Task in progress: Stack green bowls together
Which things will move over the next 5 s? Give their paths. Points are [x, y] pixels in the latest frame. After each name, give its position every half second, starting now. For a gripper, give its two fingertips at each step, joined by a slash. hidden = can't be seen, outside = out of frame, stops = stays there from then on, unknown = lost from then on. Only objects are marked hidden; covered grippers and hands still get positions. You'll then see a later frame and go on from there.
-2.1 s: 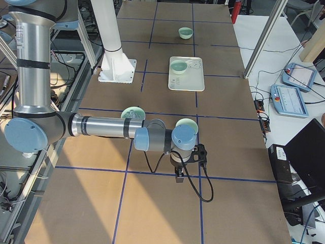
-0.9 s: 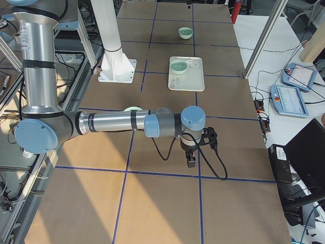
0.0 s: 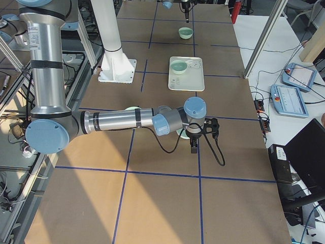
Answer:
light green bowl: [186, 33] [186, 33] [186, 32] [188, 30] [189, 29] [191, 27] [195, 27] [195, 29] [193, 37] [190, 44] [186, 51]
robot's left gripper: [187, 20]/[187, 24] [185, 25]/[185, 29] [185, 30]/[184, 32] [184, 30]/[184, 30] [186, 26]/[186, 26] [190, 25]/[190, 25] [193, 25]/[193, 25] [193, 26]/[193, 26] [191, 33]/[191, 33] [187, 45]/[187, 45] [181, 54]/[182, 54]
robot's right gripper: [193, 134]/[194, 150] [196, 126]/[196, 142] [196, 125]/[196, 140] [195, 125]/[195, 139] [193, 126]/[194, 140] [192, 129]/[193, 142] [191, 134]/[191, 146] [189, 136]/[189, 139] [187, 129]/[187, 130] [190, 121]/[190, 122] [191, 116]/[191, 117]

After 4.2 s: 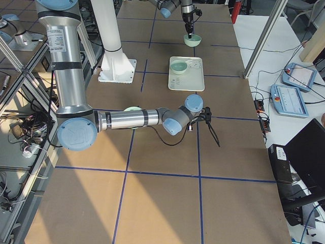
light green bowl: [192, 41] [188, 48] [184, 54] [180, 61] [178, 65] [178, 66] hidden hidden [178, 66] stops
robot's left gripper: [189, 39]/[189, 39] [184, 50]/[184, 50] [179, 56]/[180, 56] [178, 57]/[178, 58] [176, 56]/[178, 59] [181, 49]/[183, 53] [189, 34]/[190, 39] [194, 26]/[194, 31] stops
robot's right gripper: [188, 125]/[188, 125] [191, 118]/[191, 119] [191, 116]/[191, 117] [192, 116]/[192, 116] [192, 115]/[192, 116] [197, 99]/[197, 99] [191, 78]/[191, 79] [185, 68]/[185, 69] [179, 66]/[179, 67] stops

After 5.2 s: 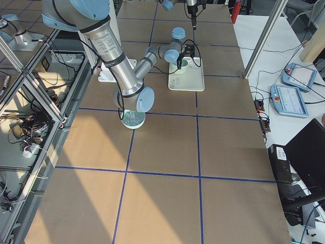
robot's left gripper: [195, 25]/[194, 30] [194, 25]/[194, 30] [196, 18]/[194, 23] [197, 5]/[194, 11] outside/[192, 4] outside/[186, 2] outside outside stops
robot's right gripper: [180, 64]/[179, 69] [182, 64]/[182, 74] [183, 71]/[184, 81] [187, 91]/[190, 103] [184, 124]/[189, 138] [180, 149]/[183, 166] [180, 152]/[183, 170] [181, 156]/[184, 173] stops

